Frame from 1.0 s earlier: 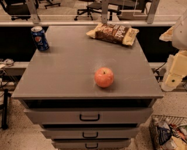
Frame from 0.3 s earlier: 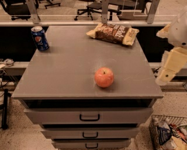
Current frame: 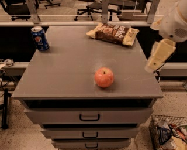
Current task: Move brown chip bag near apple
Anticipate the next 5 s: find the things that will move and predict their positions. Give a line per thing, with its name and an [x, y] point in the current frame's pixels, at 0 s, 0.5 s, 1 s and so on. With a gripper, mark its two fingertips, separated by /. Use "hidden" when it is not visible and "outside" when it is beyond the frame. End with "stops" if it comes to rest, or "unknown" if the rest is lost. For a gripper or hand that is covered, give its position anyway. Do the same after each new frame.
brown chip bag: [113, 34] [113, 34] [113, 34] [113, 34] [113, 34] [113, 34] [113, 34] [113, 34] [113, 34] [114, 32] [114, 30]
robot gripper: [148, 69]/[151, 27] [135, 53]/[143, 17] [131, 42]/[143, 8] [128, 41]/[141, 10] [121, 41]/[136, 13] [114, 41]/[129, 18] [112, 41]/[125, 21] [113, 41]/[124, 23] [114, 41]/[123, 26] [116, 36]/[123, 26] [119, 30]/[123, 26]

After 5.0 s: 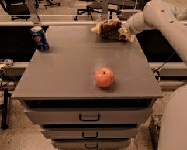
brown chip bag: [114, 30] [114, 27] [115, 24] [117, 28] [120, 36] [121, 46] [119, 55] [120, 58] [122, 60] [123, 62] [123, 62]
robot gripper: [119, 30]/[123, 26] [120, 26]/[124, 21] [121, 22]/[125, 17] [123, 26]/[128, 21] [126, 34]/[131, 27] [128, 43]/[132, 36] [126, 52]/[130, 46] [126, 57]/[131, 51] [128, 61]/[133, 54] [127, 70]/[137, 49] [130, 78]/[147, 38]

